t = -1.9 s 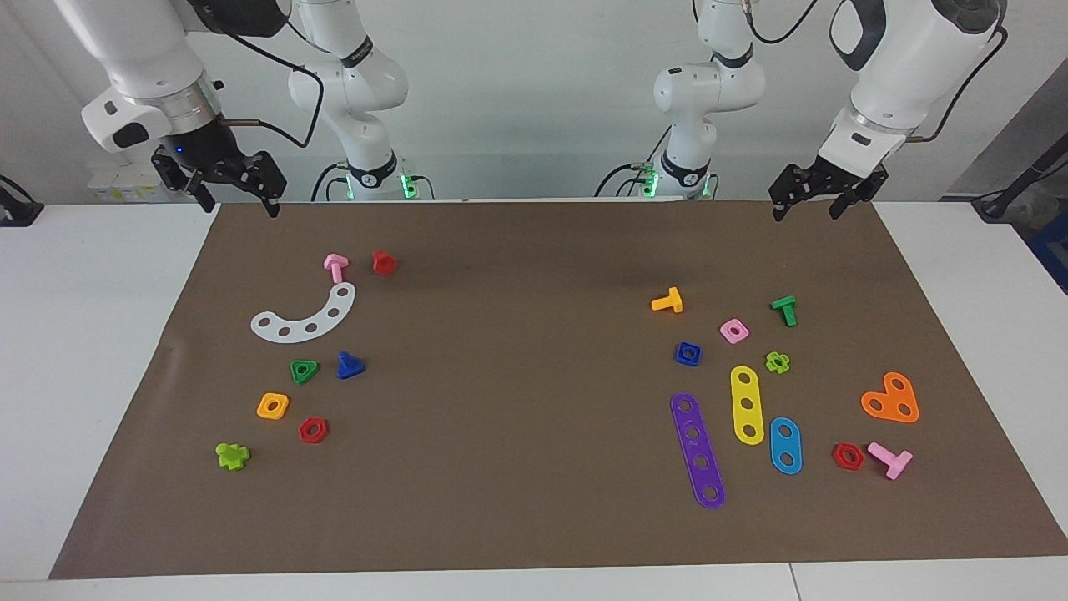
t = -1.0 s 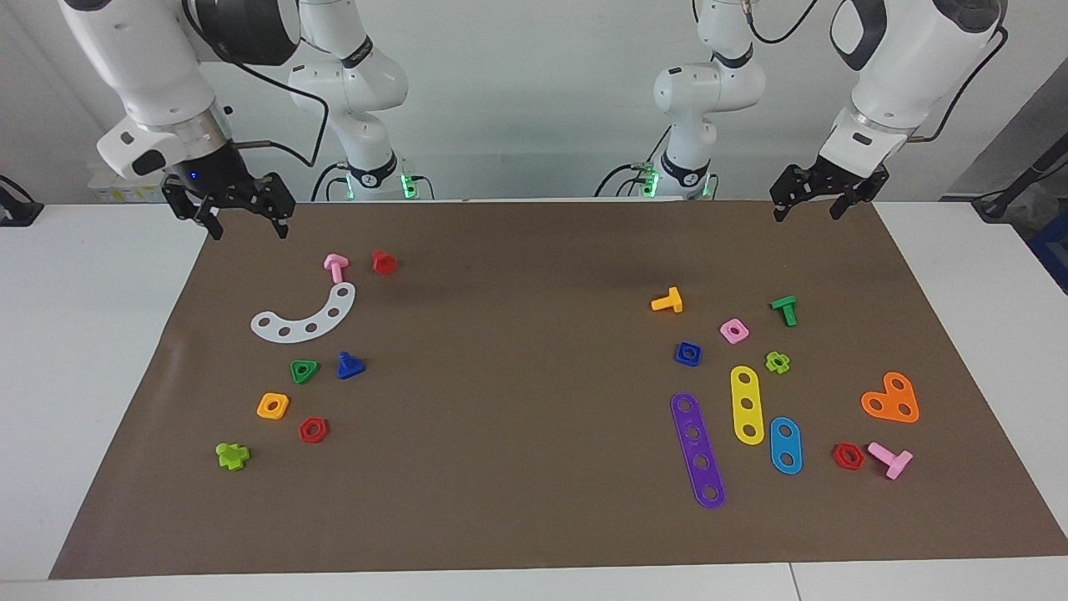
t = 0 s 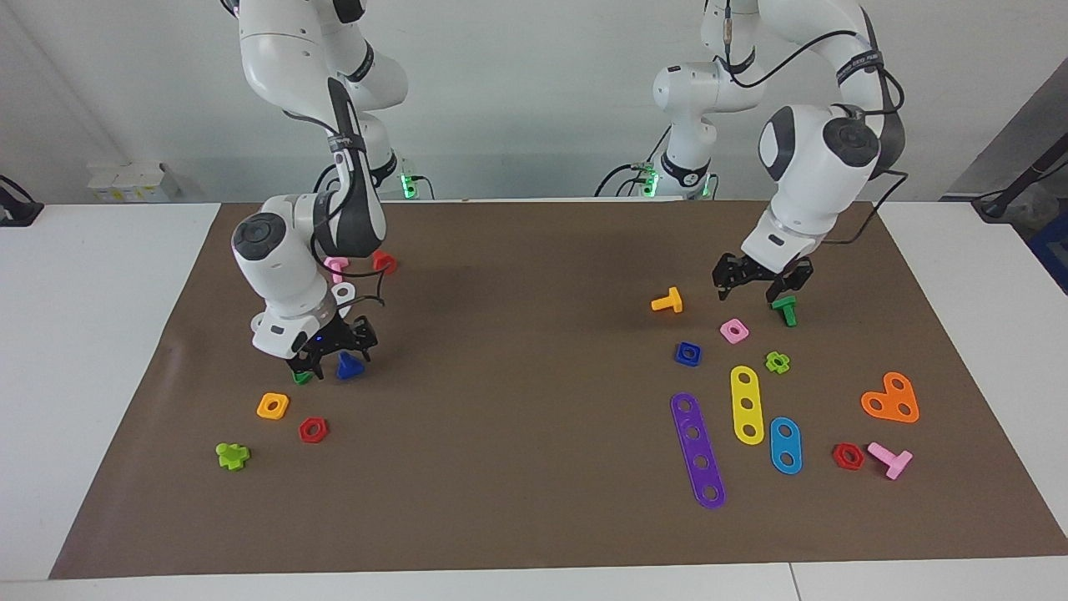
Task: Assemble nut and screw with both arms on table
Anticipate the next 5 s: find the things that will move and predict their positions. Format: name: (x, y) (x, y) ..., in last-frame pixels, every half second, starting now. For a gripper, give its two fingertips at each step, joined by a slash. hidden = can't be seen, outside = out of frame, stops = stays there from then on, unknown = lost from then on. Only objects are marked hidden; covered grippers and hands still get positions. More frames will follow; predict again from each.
blue triangular-head screw: (349, 366) (349, 366) (348, 365) (346, 363) (346, 362) (347, 362) (347, 362) (346, 364) (440, 356) (542, 362) (577, 377)
blue square nut: (688, 354) (688, 354) (688, 354) (688, 354) (688, 354) (688, 354) (702, 344) (724, 324) (722, 318) (715, 318) (712, 321)
robot's left gripper: (725, 296)/(769, 297) (699, 330)/(740, 343) (671, 345)/(708, 360) (671, 348)/(706, 363) (673, 348)/(703, 362) (678, 351)/(698, 360) (684, 344)/(707, 349) (715, 318)/(739, 317) (711, 316)/(734, 312) (702, 317)/(725, 313) (699, 321)/(722, 317)
robot's right gripper: (320, 375)/(365, 359) (340, 371)/(354, 365) (340, 372)/(341, 372) (334, 355)/(336, 355) (333, 359)/(360, 352) (338, 358)/(357, 352) (338, 362)/(353, 358) (339, 363)/(349, 360) (406, 346)/(417, 345) (539, 358)/(549, 359) (579, 376)/(589, 377)

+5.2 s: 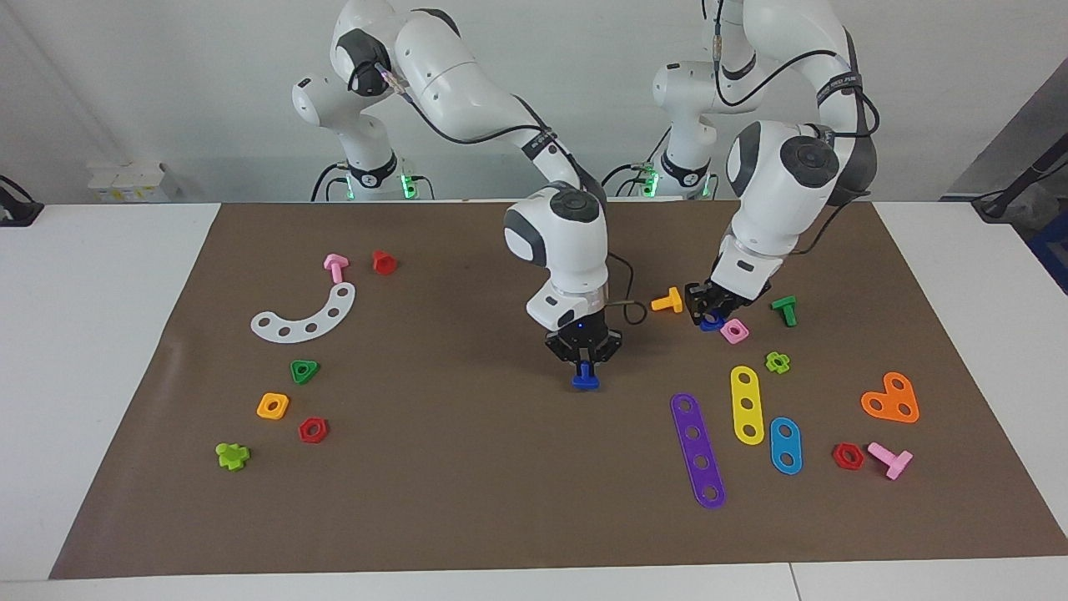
blue square nut: (711, 322) (701, 321) (689, 322) (627, 340) (583, 371) (582, 372) (578, 368) stops
robot's left gripper: (697, 321)/(720, 317) (687, 321)/(710, 317) (679, 321)/(702, 318) (604, 339)/(627, 334) (574, 373)/(596, 367) (574, 375)/(596, 368) (570, 369)/(592, 362) stops
robot's right gripper: (580, 375)/(590, 375) (569, 369)/(578, 370) (531, 365)/(578, 370) (342, 324)/(399, 333) (219, 273)/(279, 279) (181, 203)/(242, 208) (193, 206)/(254, 210) (216, 206)/(278, 211) stops

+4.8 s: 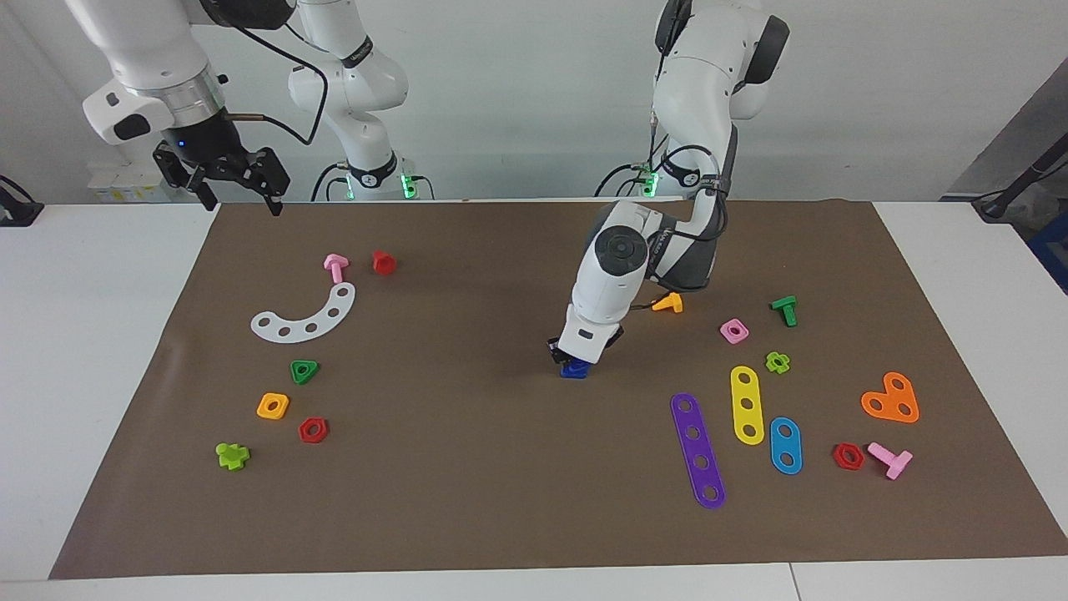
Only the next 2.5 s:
robot's left gripper: (566, 364)/(586, 357) (568, 364)/(589, 357) (564, 365)/(592, 356) (593, 360)/(636, 343) (708, 308)/(757, 302) (784, 276)/(834, 277)

